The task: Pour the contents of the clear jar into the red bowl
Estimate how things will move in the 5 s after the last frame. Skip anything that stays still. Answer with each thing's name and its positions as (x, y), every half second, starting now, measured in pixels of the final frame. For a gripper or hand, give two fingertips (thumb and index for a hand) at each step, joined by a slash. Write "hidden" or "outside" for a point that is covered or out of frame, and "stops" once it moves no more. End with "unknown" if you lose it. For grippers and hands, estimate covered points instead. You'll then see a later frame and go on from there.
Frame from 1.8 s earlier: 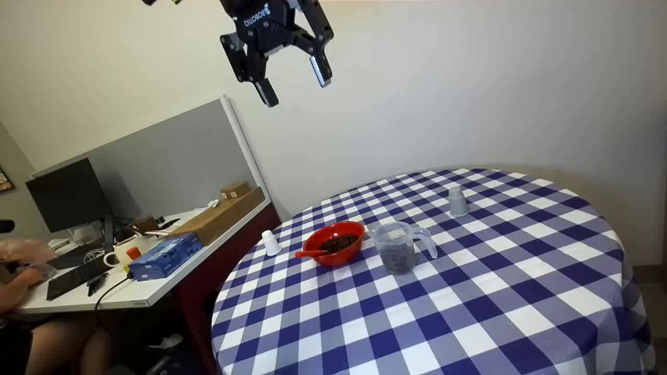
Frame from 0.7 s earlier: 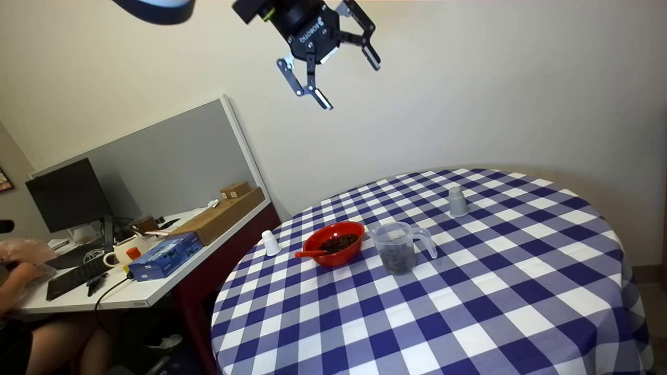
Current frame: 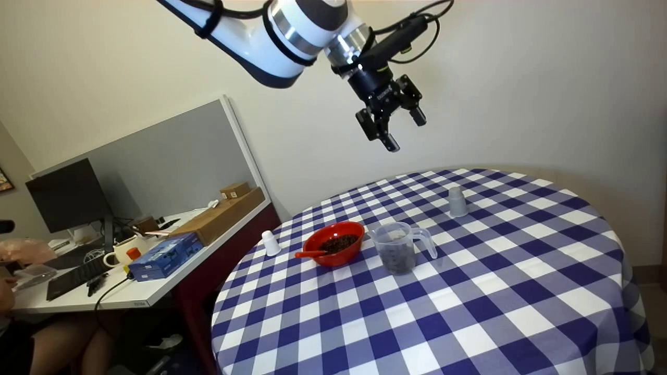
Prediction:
clear plastic measuring jar: (397, 247) (397, 247) (397, 247) (397, 247) (397, 247) (397, 247) (397, 247) (397, 246) (392, 236) (381, 220) (367, 207)
human hand on the right: (5, 279)/(15, 280) (5, 282)/(13, 284) (13, 274)/(24, 274) (33, 261)/(47, 262) (43, 264)/(57, 267) (38, 267)/(51, 270) (15, 283)/(24, 285) (4, 289)/(12, 292) (6, 287)/(15, 290) (9, 286)/(19, 288) (14, 285)/(24, 286)
gripper: (423, 127)/(399, 151) (442, 158)/(424, 177) (459, 183)/(445, 201) (451, 207)/(438, 225) (440, 221)/(427, 239) (431, 228)/(420, 247) (426, 238)/(421, 248) (425, 240)/(423, 246) (417, 229)/(414, 235) (405, 203)/(405, 209) (380, 186)/(381, 193)

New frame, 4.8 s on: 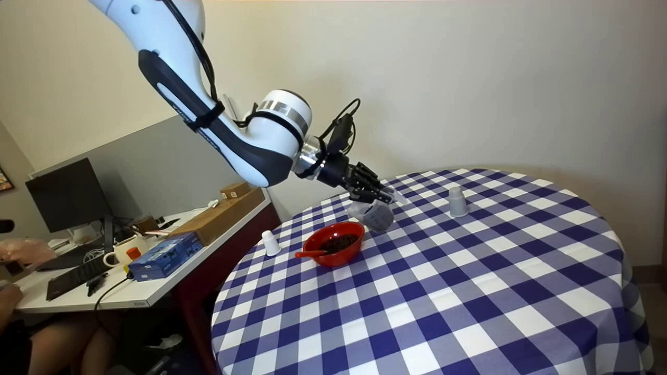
clear plastic measuring jar: (373, 211) (358, 199) (343, 187) (336, 186) (336, 180) (335, 176) (333, 173) stops
human hand on the left: outside outside outside (44, 274)/(50, 269) (50, 270)/(54, 264) (73, 263)/(86, 257) stops
human hand on the right: (9, 286)/(19, 289) (20, 282)/(31, 283) (31, 278)/(43, 278) (41, 275)/(55, 273) (51, 278)/(67, 274) (61, 269)/(79, 265) (61, 269)/(78, 265) (61, 269)/(79, 264) (58, 272)/(74, 268) (53, 277)/(67, 274) (51, 277)/(65, 274)
gripper: (391, 194)/(391, 200) (365, 171)/(368, 178) (352, 166)/(356, 172) (339, 163)/(344, 168) (335, 156)/(341, 160) (332, 151)/(339, 155) (329, 148)/(336, 152) (328, 149)/(336, 152) (326, 147)/(334, 150) stops

